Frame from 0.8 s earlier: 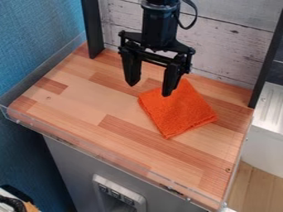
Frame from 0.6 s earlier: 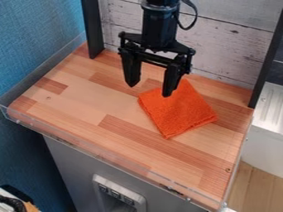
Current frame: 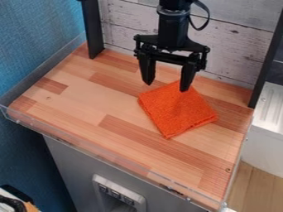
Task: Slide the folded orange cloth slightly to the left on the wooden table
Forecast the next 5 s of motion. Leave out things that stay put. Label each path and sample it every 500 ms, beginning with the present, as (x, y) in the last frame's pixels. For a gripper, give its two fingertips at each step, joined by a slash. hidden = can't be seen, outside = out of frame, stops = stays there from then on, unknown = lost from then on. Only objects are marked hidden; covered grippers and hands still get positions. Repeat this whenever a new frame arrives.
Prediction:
folded orange cloth: (177, 108) (177, 108) (177, 108) (177, 108) (177, 108) (171, 106) (162, 100) (155, 99) (151, 99) stops
black robot gripper: (149, 85)/(183, 92) (157, 80)/(193, 85) (171, 88)/(188, 90) (179, 100)/(185, 101) (183, 110)/(187, 111) (177, 110)/(182, 111) (167, 104)/(172, 105) (155, 96)/(166, 99) (144, 90)/(168, 97) (142, 90)/(177, 102) (142, 93)/(178, 105)

